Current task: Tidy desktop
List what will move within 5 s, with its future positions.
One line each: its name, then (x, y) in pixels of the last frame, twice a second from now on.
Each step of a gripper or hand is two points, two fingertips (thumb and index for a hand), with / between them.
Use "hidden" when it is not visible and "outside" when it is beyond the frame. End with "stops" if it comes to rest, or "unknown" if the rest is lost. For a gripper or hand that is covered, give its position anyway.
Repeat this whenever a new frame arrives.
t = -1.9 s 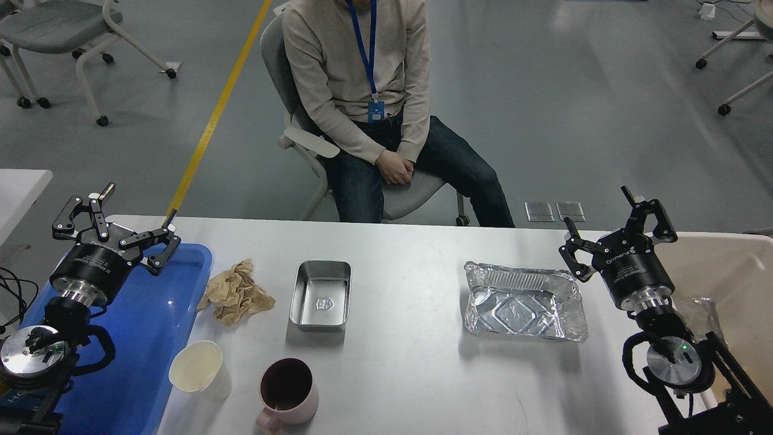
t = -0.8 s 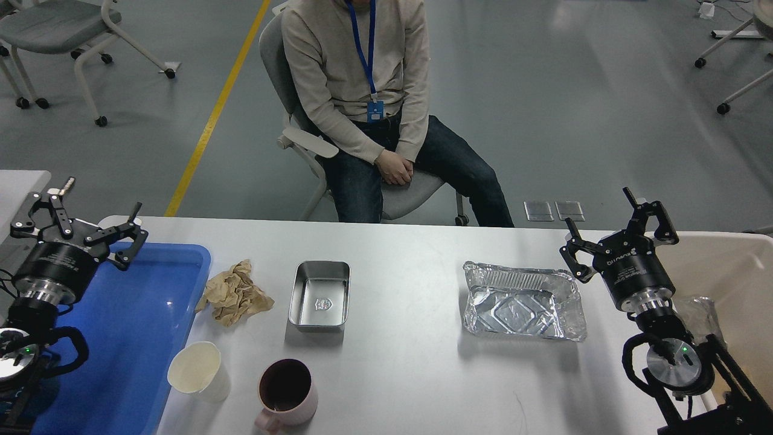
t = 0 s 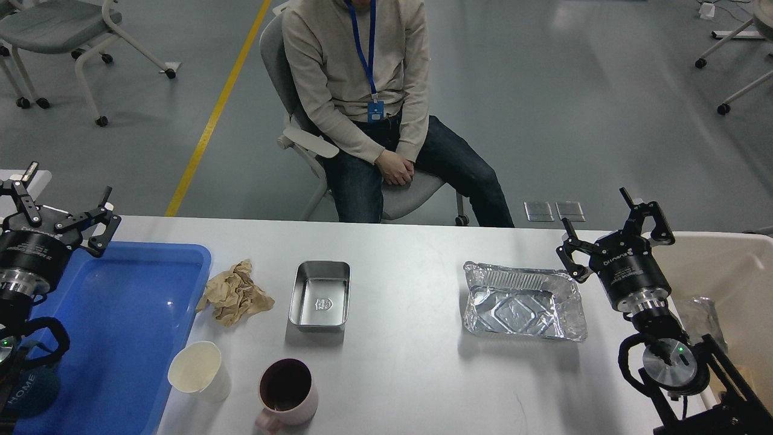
robot's left gripper: (39, 163)/(105, 187) (58, 167)/(89, 214) (66, 194)/(63, 237) (66, 229)/(43, 267) (72, 228)/(47, 264) (149, 232)/(120, 255) (251, 274)/(219, 286) (291, 322)/(257, 325) (292, 354)/(261, 351) (287, 361)/(262, 357) (284, 377)/(258, 372)
robot's right gripper: (619, 185)/(567, 212) (618, 183)/(566, 211) (617, 187)/(566, 215) (628, 189)/(578, 218) (627, 193)/(577, 221) (623, 194)/(573, 222) stops

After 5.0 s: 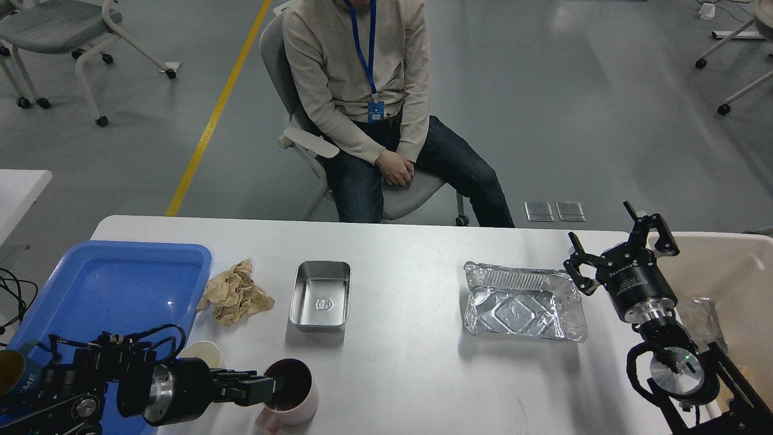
pink mug: (289, 394) (289, 394) (293, 408) (296, 399) (263, 333) (208, 280) (151, 250) (107, 263) (114, 303) (119, 339) (117, 358)
robot's left gripper: (284, 377)/(258, 372) (279, 387)/(265, 384) (272, 389)/(272, 389) (274, 379)/(274, 379) (236, 308)/(236, 308) (180, 238)/(180, 238) (113, 225)/(113, 225) (66, 252)/(66, 252) (67, 279)/(67, 279) (91, 332)/(91, 332) (100, 355)/(72, 355)

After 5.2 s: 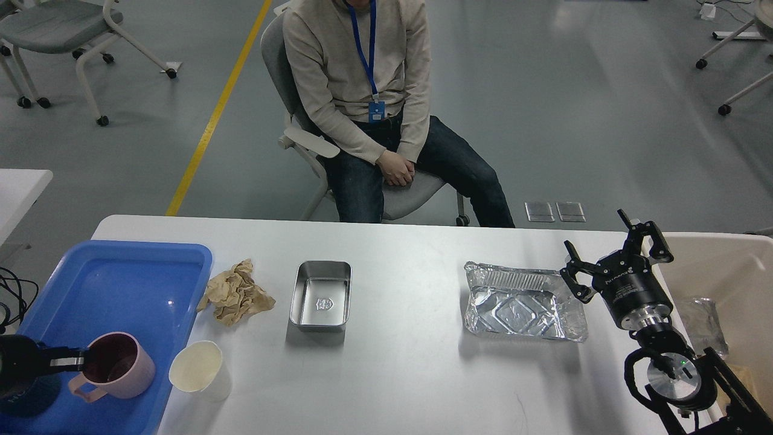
robot's left gripper: (109, 347)/(66, 347) (120, 328)/(74, 322) (113, 267)/(65, 256) (125, 247)/(80, 234) (117, 251)/(74, 254) (127, 239)/(90, 252) (185, 245)/(156, 264) (245, 254)/(215, 274) (283, 262)/(251, 278) (304, 283)/(269, 294) (314, 286)/(282, 292)

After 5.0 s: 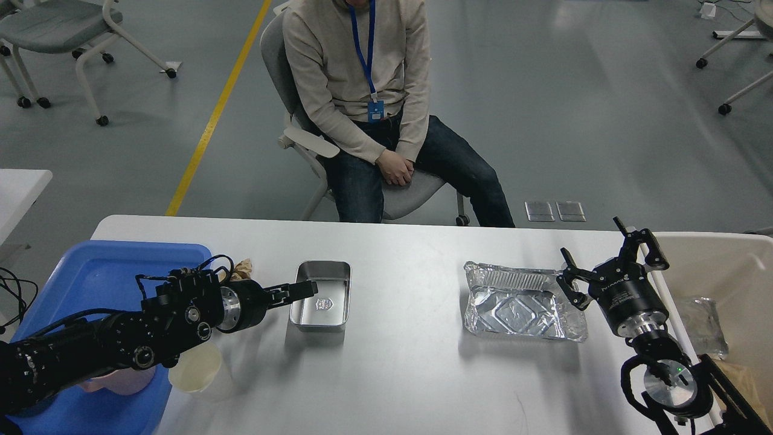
small steel tray: (320, 296) (320, 296) (320, 295) (313, 284) (276, 259) (208, 236) (136, 224) (100, 260) (116, 276) (130, 290) (134, 301)
hand on the left: (407, 169)/(406, 182) (407, 169)/(406, 182) (407, 169)/(406, 182) (409, 168)/(407, 182) (411, 167)/(408, 181) (411, 167)/(408, 181) (411, 167)/(408, 181) (411, 167)/(408, 181) (411, 167)/(409, 181) (409, 163)/(409, 176) (404, 156)/(409, 167)
hand on the right: (400, 168)/(399, 180) (400, 168)/(399, 180) (400, 168)/(399, 180) (400, 124)/(399, 135) (398, 43)/(394, 51) (393, 9)/(389, 12) (402, 10)/(398, 4) (398, 20)/(393, 17) (387, 19)/(380, 18) (376, 60)/(365, 66) (379, 120)/(367, 129)
robot's left gripper: (314, 285)/(282, 292) (305, 289)/(280, 294) (296, 295)/(293, 296) (298, 284)/(297, 284) (255, 254)/(254, 254) (168, 235)/(167, 235) (107, 227)/(105, 228) (70, 262)/(68, 262) (92, 280)/(89, 281) (105, 296)/(101, 296) (125, 262)/(79, 276)

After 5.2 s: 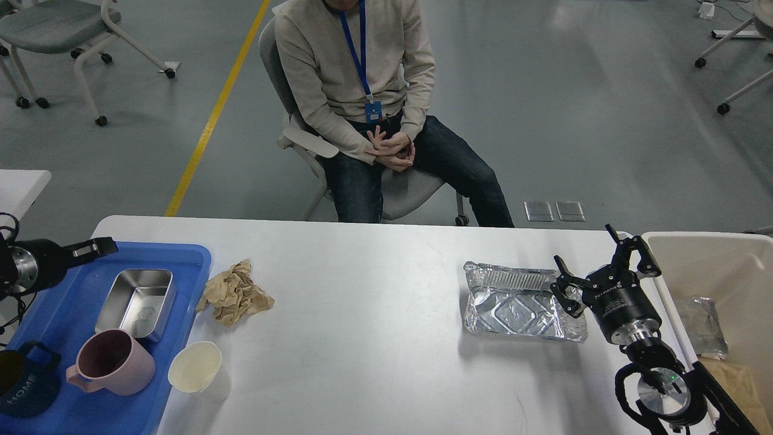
hand on the left: (402, 153)/(409, 164) (407, 164)/(412, 179) stops
hand on the right: (380, 140)/(367, 150) (397, 153)/(399, 168) (403, 162)/(407, 178) (402, 162)/(405, 180) (402, 163)/(399, 180) (402, 164)/(391, 180) stops
robot's left gripper: (115, 232)/(70, 249) (81, 100)/(67, 141) (129, 74)/(133, 123) (125, 110)/(165, 150) (204, 146)/(245, 177) (190, 154)/(236, 181) (152, 159)/(200, 187) (149, 163)/(197, 191) stops
robot's right gripper: (605, 221)/(558, 249) (604, 220)/(558, 248) (604, 219)/(558, 248) (606, 215)/(560, 243) (606, 202)/(562, 234) (627, 188)/(588, 227) (649, 169)/(631, 214) (674, 201)/(703, 230) (735, 198)/outside (693, 252)/(749, 245) (618, 289)/(661, 297)

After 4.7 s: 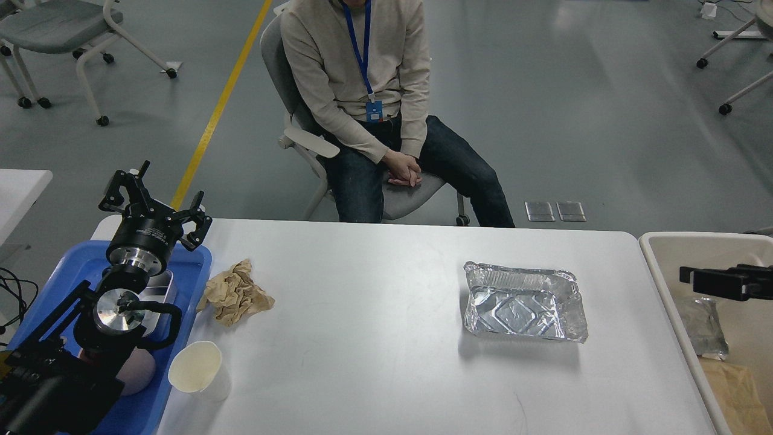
aluminium foil tray: (524, 302) (524, 302) (524, 302) (524, 302) (524, 302) (523, 301) (518, 293) (530, 278) (568, 258) (564, 236) (499, 243)
robot's left gripper: (152, 164)/(199, 192) (145, 169)/(193, 196) (143, 177)/(190, 205) (140, 180)/(187, 208) (136, 182)/(183, 210) (135, 184)/(183, 211) (135, 184)/(182, 211) (132, 183)/(180, 211) stops
robot's right gripper: (668, 276)/(719, 275) (594, 296)/(635, 301) (581, 295)/(621, 306) (557, 309)/(596, 318) (562, 314)/(567, 314) (564, 319)/(564, 319) (555, 310)/(555, 310) (569, 296)/(569, 296) (617, 273)/(617, 273) (608, 244)/(608, 244) (518, 255)/(518, 255)

